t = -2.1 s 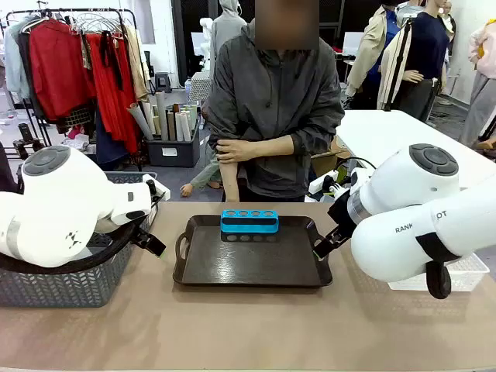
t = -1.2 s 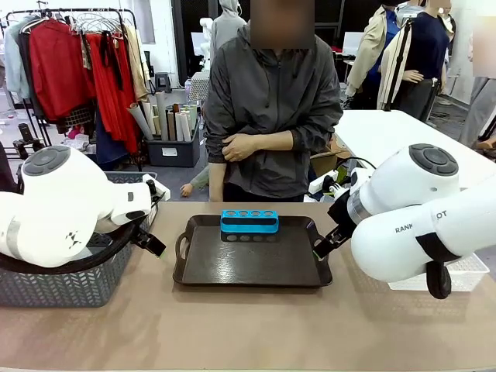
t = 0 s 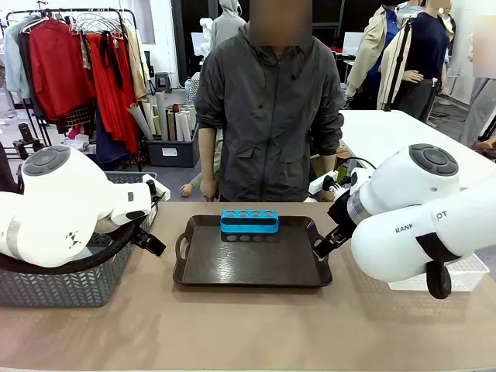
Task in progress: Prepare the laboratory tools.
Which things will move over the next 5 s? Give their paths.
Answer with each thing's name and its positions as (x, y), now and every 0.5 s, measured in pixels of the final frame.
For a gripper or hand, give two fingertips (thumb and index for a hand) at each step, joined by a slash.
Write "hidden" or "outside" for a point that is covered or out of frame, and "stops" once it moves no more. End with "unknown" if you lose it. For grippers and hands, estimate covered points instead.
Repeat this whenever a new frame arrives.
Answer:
hand on the left: (216, 198)/(211, 202) (226, 188)/(222, 194) (219, 204)/(215, 211) (221, 206)/(215, 213) (220, 206)/(215, 213) (219, 207)/(213, 214) (217, 208)/(212, 215) (219, 206)/(213, 213) (219, 203)/(214, 210) (217, 199)/(212, 205) (215, 198)/(210, 203)
hand on the right: (322, 196)/(327, 204) (312, 175)/(315, 183) (313, 196)/(316, 204) (309, 202)/(312, 210) (310, 203)/(313, 211) (312, 204)/(315, 212) (316, 205)/(321, 213) (345, 196)/(352, 199) (384, 192)/(394, 191) (402, 223)/(414, 223) (405, 232)/(422, 236)
robot's left gripper: (160, 255)/(136, 239) (176, 255)/(152, 240) (184, 232)/(161, 219) (183, 205)/(162, 193) (173, 178)/(152, 166) (169, 163)/(148, 151) (170, 159)/(148, 147) (170, 159)/(148, 147) (170, 159)/(148, 147) (152, 150)/(128, 138) (125, 139)/(97, 129)
robot's right gripper: (333, 230)/(309, 247) (322, 229)/(298, 245) (327, 211)/(304, 226) (351, 179)/(331, 194) (359, 158)/(343, 170) (360, 142)/(344, 153) stops

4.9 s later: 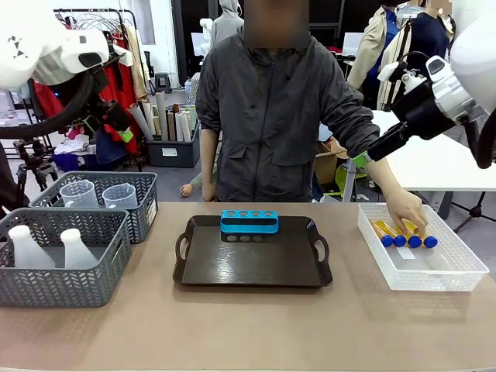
yellow test tube with blue cap: (408, 234) (409, 234) (413, 224) (355, 178) (316, 141) (290, 110) (263, 80) (254, 62) (256, 54) (260, 54) (263, 97)
hand on the left: (215, 198)/(210, 203) (214, 198)/(209, 203) (214, 198)/(209, 203) (208, 200)/(203, 207) (206, 202)/(201, 209) (206, 203)/(202, 210) (207, 204)/(202, 210) (209, 204)/(205, 211) (214, 204)/(209, 211) (217, 203)/(213, 210) (218, 202)/(213, 209)
hand on the right: (405, 232)/(422, 236) (404, 234)/(423, 239) (408, 229)/(427, 232) (350, 173)/(367, 175) (310, 131)/(326, 132) (282, 99)/(297, 98) (255, 66)/(269, 63) (245, 48)/(258, 43) (248, 39)/(259, 32) (253, 40)/(265, 31) (255, 84)/(266, 79)
robot's left gripper: (129, 138)/(101, 128) (116, 146)/(86, 137) (117, 146)/(88, 137) (115, 154)/(85, 149) (115, 172)/(83, 173) (120, 193)/(90, 195) (121, 207)/(92, 207) (120, 209)/(93, 208) (123, 214)/(97, 211) (118, 216)/(104, 214) (114, 214)/(109, 214)

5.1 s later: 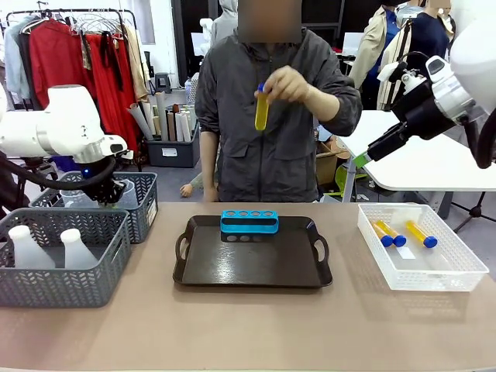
clear plastic measuring cup: (121, 200) (126, 165) (138, 142) (150, 120) (165, 110) (182, 110) (211, 123) (260, 156) (271, 168) (273, 177) (275, 201)
yellow test tube with blue cap: (263, 107) (266, 168) (267, 187) (269, 206) (270, 214) stops
yellow test tube with blue cap: (391, 233) (391, 233) (391, 233) (391, 233) (391, 233) (391, 233) (391, 233) (391, 233) (393, 231) (388, 210) (381, 181)
hand on the left: (218, 202)/(213, 209) (218, 201)/(213, 208) (225, 199)/(220, 205) (231, 198)/(226, 203) (233, 198)/(228, 202) (232, 198)/(227, 203) (231, 197)/(226, 202) (229, 195)/(224, 199) (225, 195)/(220, 200) (217, 197)/(213, 201) (213, 197)/(208, 202)
hand on the right: (256, 95)/(265, 90) (260, 158)/(270, 157) (277, 169)/(278, 168) (294, 179)/(286, 179) (311, 187)/(304, 188) (326, 194)/(328, 196) (351, 207)/(360, 210) (390, 230)/(406, 235) (391, 230)/(410, 235) (385, 209)/(404, 208) (342, 147)/(355, 142)
robot's left gripper: (114, 213)/(110, 212) (117, 179)/(112, 178) (123, 147)/(119, 145) (138, 125)/(133, 123) (140, 124)/(136, 122) (145, 124)/(140, 121) (189, 120)/(186, 117) (237, 157)/(236, 154) (251, 170)/(250, 167) (250, 172)/(249, 169) (252, 202)/(252, 199)

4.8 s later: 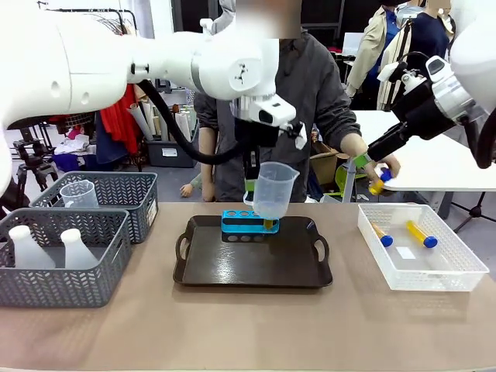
clear plastic measuring cup: (274, 190) (277, 217) (279, 227) (280, 234) (280, 239) stops
yellow test tube with blue cap: (381, 181) hidden (258, 65) (256, 27) (256, 9) (257, 9) (259, 23) (261, 71) (257, 146) (256, 198) (256, 212)
hand on the right: (376, 179)/(394, 174) (292, 100)/(298, 94) (260, 58)/(259, 42) (258, 19)/(257, 4) (262, 0)/(260, 0) (263, 0)/(260, 0) (262, 11)/(261, 8) (262, 63)/(261, 55) (260, 138)/(257, 130) (260, 189)/(255, 182) (261, 202)/(255, 197)
robot's left gripper: (251, 190)/(250, 187) (255, 218)/(255, 214) (258, 226)/(258, 223) (259, 235)/(259, 231) (258, 239)/(260, 233) (258, 231)/(262, 214) (254, 206)/(257, 184) (233, 167)/(229, 141) (173, 145)/(150, 123) (110, 160)/(73, 147) (115, 160)/(78, 147)

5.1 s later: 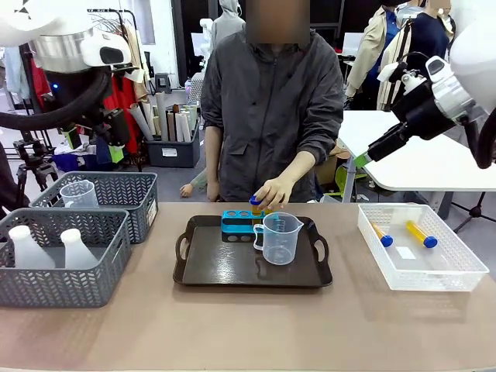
translucent white conical flask: (31, 257) (31, 257) (31, 257) (31, 257) (31, 257) (31, 257) (31, 257) (31, 257) (33, 256) (36, 235) (44, 189)
yellow test tube with blue cap: (421, 234) (421, 234) (421, 234) (421, 234) (421, 234) (421, 234) (423, 235) (422, 237) (412, 235) (409, 232) (384, 181)
hand on the left: (219, 196)/(215, 202) (232, 197)/(227, 202) (233, 198)/(229, 204) (233, 200)/(229, 205) (230, 199)/(225, 205) (227, 198)/(222, 203) (228, 196)/(222, 202) (229, 195)/(224, 201) (224, 196)/(219, 201) (221, 197)/(217, 202) (219, 198)/(215, 204)
hand on the right: (261, 204)/(256, 198) (303, 188)/(311, 192) (325, 202)/(329, 208) (320, 204)/(324, 211) (325, 197)/(331, 202) (360, 187)/(369, 189) (401, 220)/(421, 225) (412, 235)/(433, 241) (407, 236)/(427, 244) (406, 231)/(423, 239) (381, 177)/(398, 178)
robot's left gripper: (116, 159)/(79, 146) (93, 164)/(54, 157) (66, 182)/(26, 179) (35, 213)/outside (29, 231)/outside (33, 229)/outside (34, 231)/outside (38, 235)/(6, 236) (30, 237)/(13, 238) (33, 220)/(15, 220) (43, 167)/(25, 164)

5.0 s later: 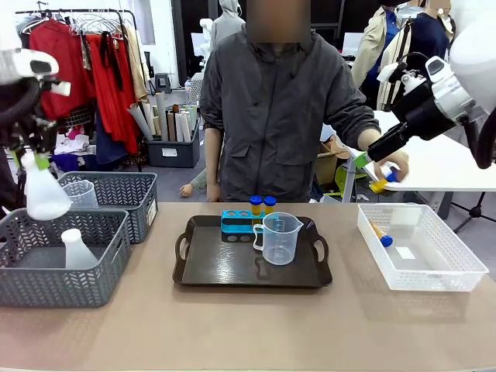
translucent white conical flask: (44, 189) (74, 151) (81, 150) (90, 147) (135, 132) (180, 135) (196, 148) (201, 174) (199, 174) (192, 169) (194, 170)
yellow test tube with blue cap: (384, 181) (298, 112) (270, 71) (258, 21) (257, 2) (262, 3) (265, 28) (246, 119) (239, 181) (243, 207) (243, 213)
hand on the right: (381, 177)/(398, 178) (298, 108)/(301, 97) (265, 62)/(269, 47) (260, 11)/(266, 6) (261, 0)/(264, 0) (265, 0)/(268, 0) (266, 13)/(273, 5) (241, 105)/(248, 91) (243, 175)/(235, 167) (246, 199)/(238, 194) (263, 182)/(253, 178)
robot's left gripper: (43, 167)/(25, 164) (74, 130)/(58, 124) (83, 129)/(68, 123) (85, 126)/(69, 120) (142, 113)/(129, 105) (181, 115)/(170, 108) (196, 128)/(187, 121) (203, 155)/(195, 149) (200, 155)/(192, 149) (193, 150)/(185, 144) (195, 151)/(186, 145)

